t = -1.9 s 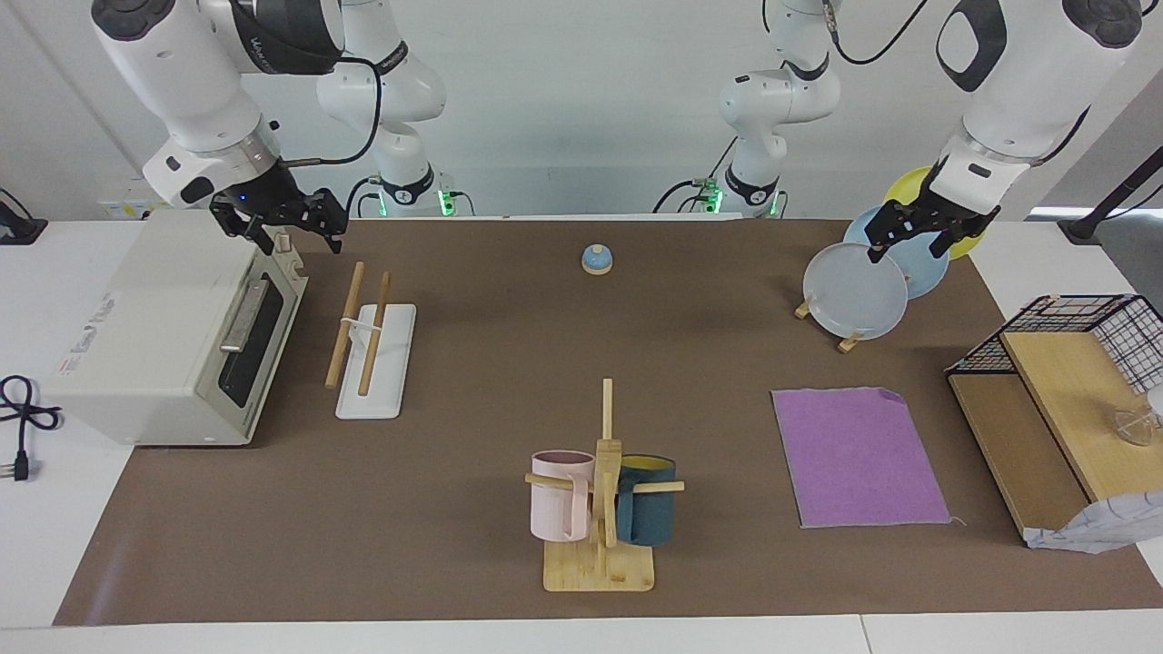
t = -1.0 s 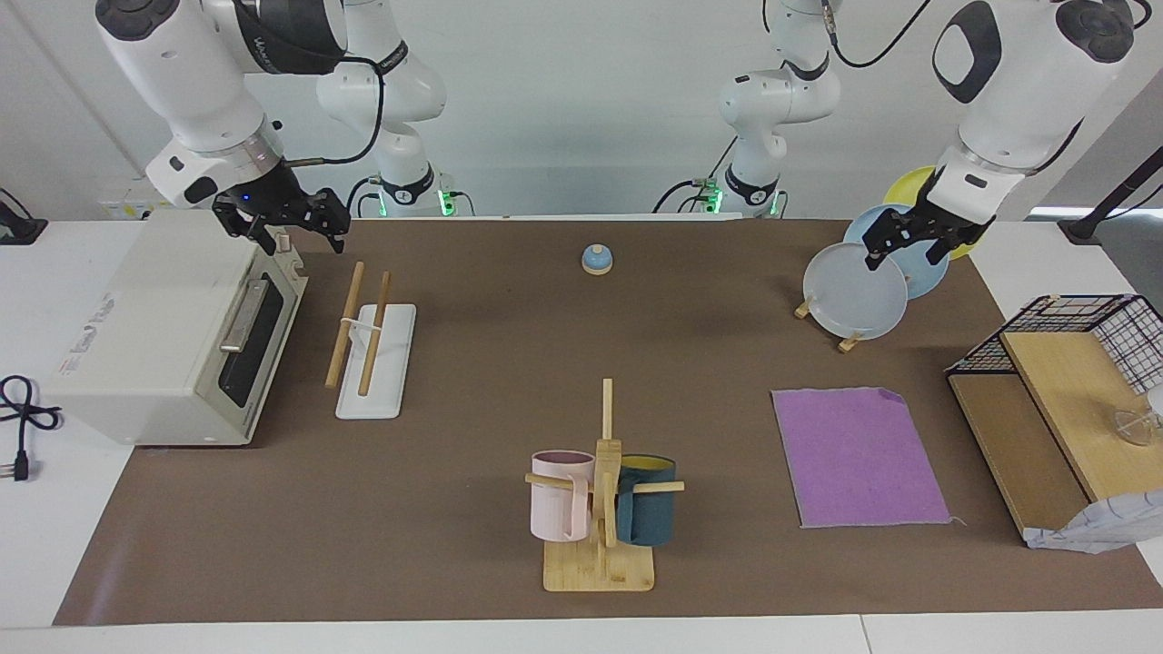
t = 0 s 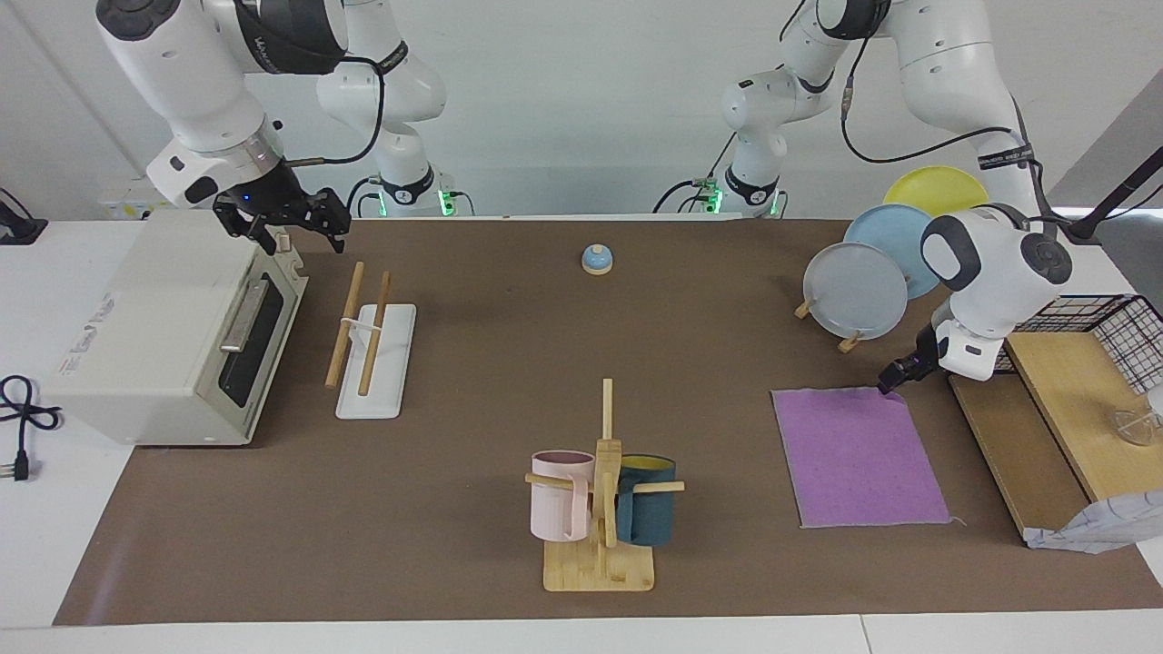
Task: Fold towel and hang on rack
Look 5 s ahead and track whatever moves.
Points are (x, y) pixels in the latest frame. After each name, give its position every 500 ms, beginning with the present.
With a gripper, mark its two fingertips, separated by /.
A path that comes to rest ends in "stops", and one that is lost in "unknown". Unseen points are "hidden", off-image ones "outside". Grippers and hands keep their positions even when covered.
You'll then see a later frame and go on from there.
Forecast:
purple and grey towel: (858, 456) (858, 456) (858, 456) (858, 456) (858, 456) (858, 456) (853, 456) (827, 453) (814, 445) stops
robot's left gripper: (885, 391)/(916, 378) (884, 395)/(910, 383) (891, 399)/(909, 390) (894, 401)/(909, 393) (894, 404)/(901, 400) (897, 403)/(898, 402) (903, 400)/(904, 400) (791, 387)/(792, 387) (783, 382)/(799, 386) (802, 380)/(856, 387) (820, 396)/(862, 403)
robot's right gripper: (275, 250)/(338, 248) (276, 250)/(339, 248) (276, 250)/(339, 248) (304, 255)/(366, 251) (364, 266)/(419, 258) (484, 242)/(525, 246) (534, 257)/(566, 264) (543, 254)/(578, 260) stops

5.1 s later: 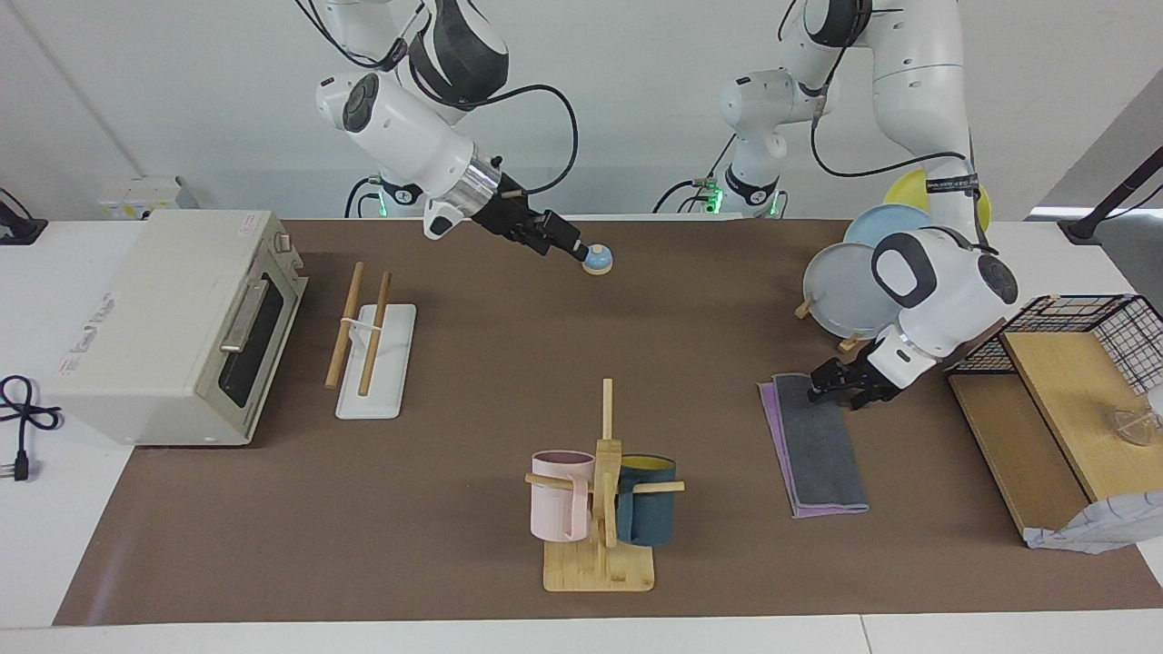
purple and grey towel: (814, 445) (814, 445) (814, 445) (817, 448) (803, 425) (736, 366) (689, 322) (657, 303) stops
robot's left gripper: (813, 399)/(854, 407) (813, 408)/(835, 412) (818, 411)/(828, 413) (831, 412)/(832, 412) (808, 390)/(809, 390) (749, 351)/(750, 351) (708, 304)/(708, 303) (676, 285)/(676, 283) (660, 284)/(659, 283) stops
robot's right gripper: (549, 251)/(585, 256) (548, 251)/(584, 255) (547, 250)/(583, 256) (545, 249)/(580, 256) (545, 248)/(580, 255) (559, 242)/(590, 254) (602, 240)/(613, 265) (620, 251)/(628, 278) (642, 254)/(653, 283) (637, 255)/(651, 283) (638, 267)/(645, 277)

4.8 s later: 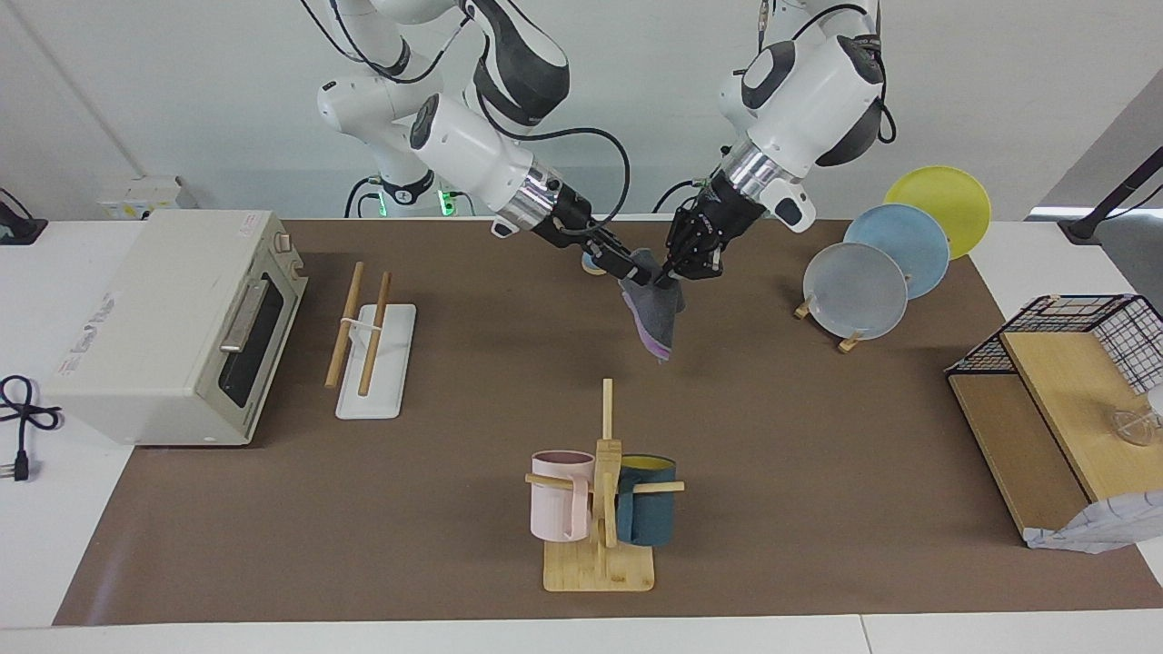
purple and grey towel: (651, 303) (648, 306) (642, 313) (637, 321) (608, 313) (544, 306) (468, 309) (406, 326) (386, 329) (362, 325) (356, 325)
robot's left gripper: (661, 285)/(660, 284) (661, 285)/(660, 284) (660, 285)/(659, 284) (661, 291)/(654, 274) (672, 297)/(655, 256) (698, 306)/(684, 268) (775, 321)/(776, 292) (820, 307)/(857, 291) (850, 282)/(908, 275) (839, 273)/(897, 270) (845, 257)/(904, 255)
robot's right gripper: (635, 263)/(647, 280) (639, 272)/(639, 273) (632, 273)/(632, 274) (629, 272)/(630, 273) (603, 268)/(603, 269) (517, 260)/(518, 260) (440, 266)/(441, 266) (371, 282)/(372, 282) (323, 289)/(324, 288) (302, 285)/(303, 285) (289, 290)/(301, 286)

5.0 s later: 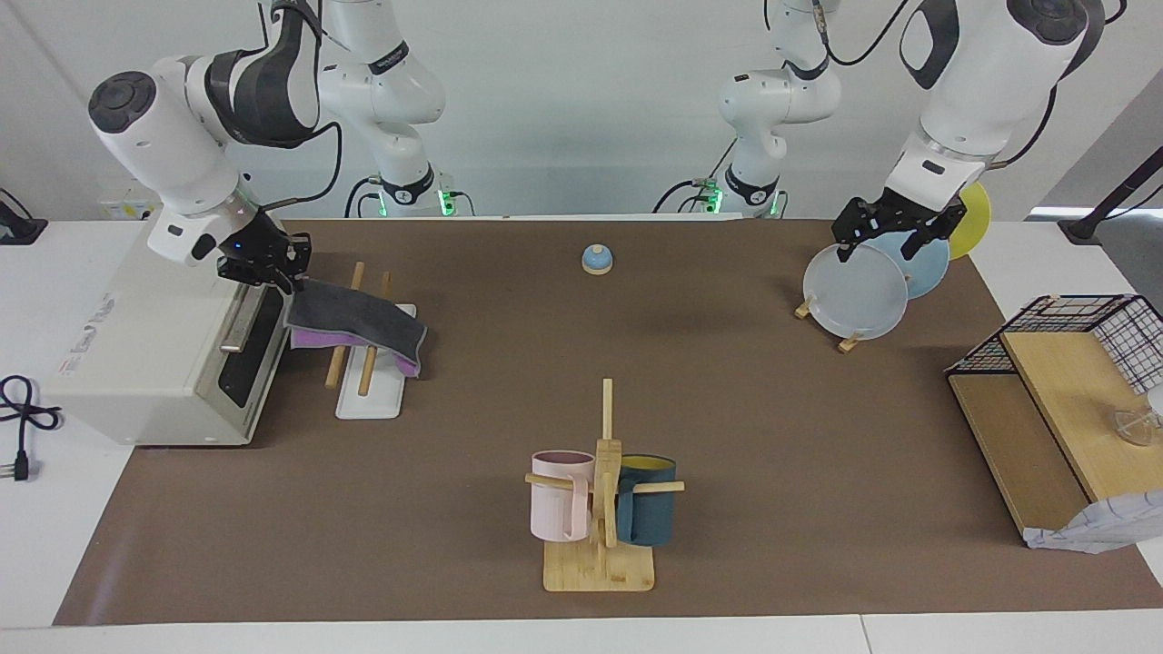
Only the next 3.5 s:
robot's right gripper: (287, 290)/(302, 286) (261, 292)/(317, 275) (236, 261)/(302, 248) (236, 253)/(304, 251) (234, 256)/(302, 254) (241, 256)/(308, 253) (242, 256)/(309, 252) (255, 256)/(320, 252)

